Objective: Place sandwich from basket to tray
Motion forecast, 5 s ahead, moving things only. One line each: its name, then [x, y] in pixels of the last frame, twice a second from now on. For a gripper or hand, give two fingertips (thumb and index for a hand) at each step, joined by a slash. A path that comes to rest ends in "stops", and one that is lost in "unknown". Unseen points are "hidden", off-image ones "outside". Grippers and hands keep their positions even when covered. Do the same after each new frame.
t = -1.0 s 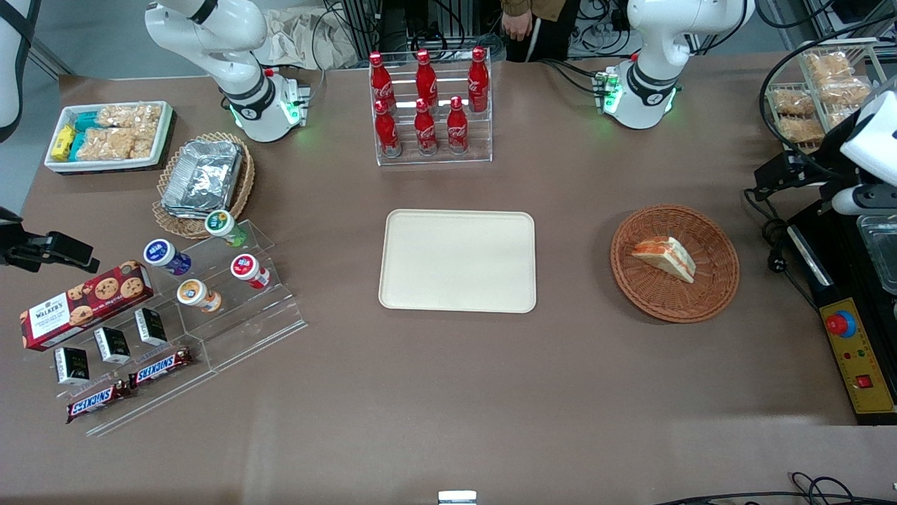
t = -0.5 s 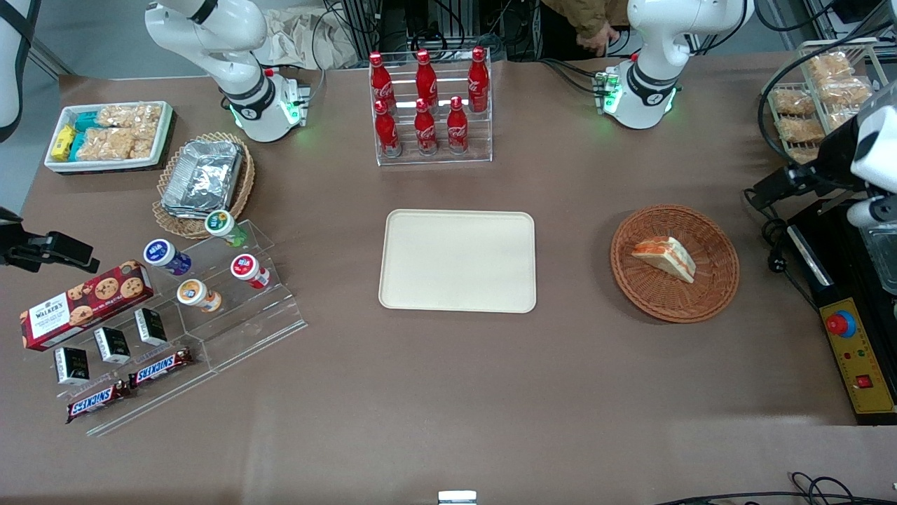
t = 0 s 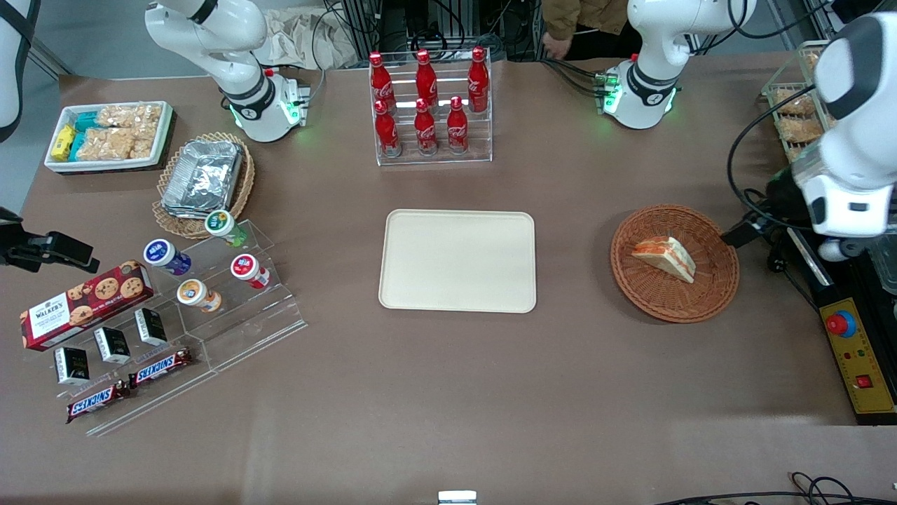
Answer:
wrapped triangular sandwich: [666, 258] [666, 258] [666, 258] [666, 258] [668, 260] [676, 252] [677, 225] [633, 211] [559, 228] [515, 252] [505, 265]
hand on the left: [563, 52]/[556, 59] [615, 27]/[612, 36] [603, 15]/[597, 25] [561, 31]/[554, 41] [549, 29]/[542, 39] outside outside outside outside outside [503, 13]/[496, 22]
hand on the right: outside outside outside outside outside outside outside outside outside [593, 17]/[592, 27] [610, 18]/[611, 29]
gripper: [726, 241]/[758, 210] [690, 249]/[709, 215] [672, 259]/[686, 227] [661, 266]/[672, 236] [661, 263]/[666, 250] [673, 249]/[677, 242] [688, 212]/[696, 205] [625, 186]/[635, 183] [539, 206]/[549, 206] [506, 234]/[515, 235] [503, 247]/[510, 248]

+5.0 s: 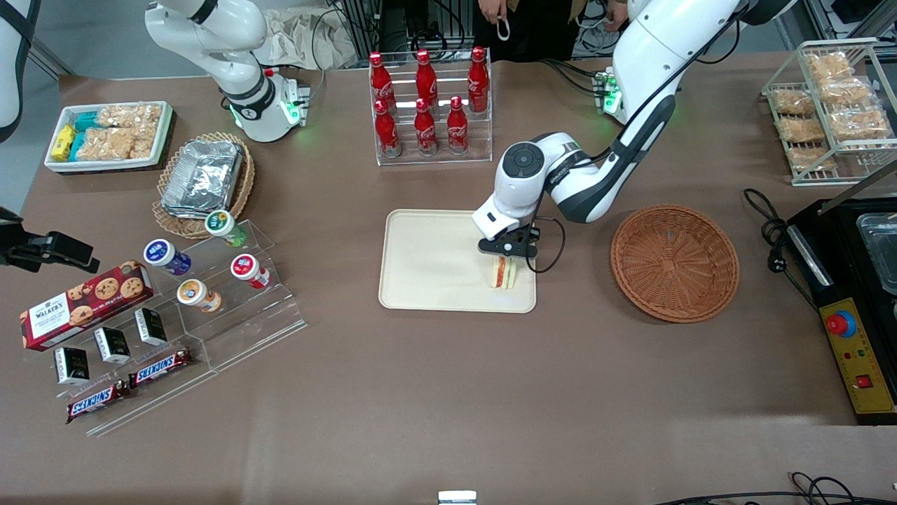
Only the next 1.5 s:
hand on the left: [503, 13]/[496, 22] [463, 30]/[456, 40] [426, 35]/[420, 45] [453, 29]/[448, 39]
hand on the right: [610, 18]/[611, 29] [566, 10]/[569, 18] outside outside
gripper: [503, 247]/[510, 248] [493, 247]/[520, 250] [494, 249]/[533, 247] [545, 229]/[593, 214]

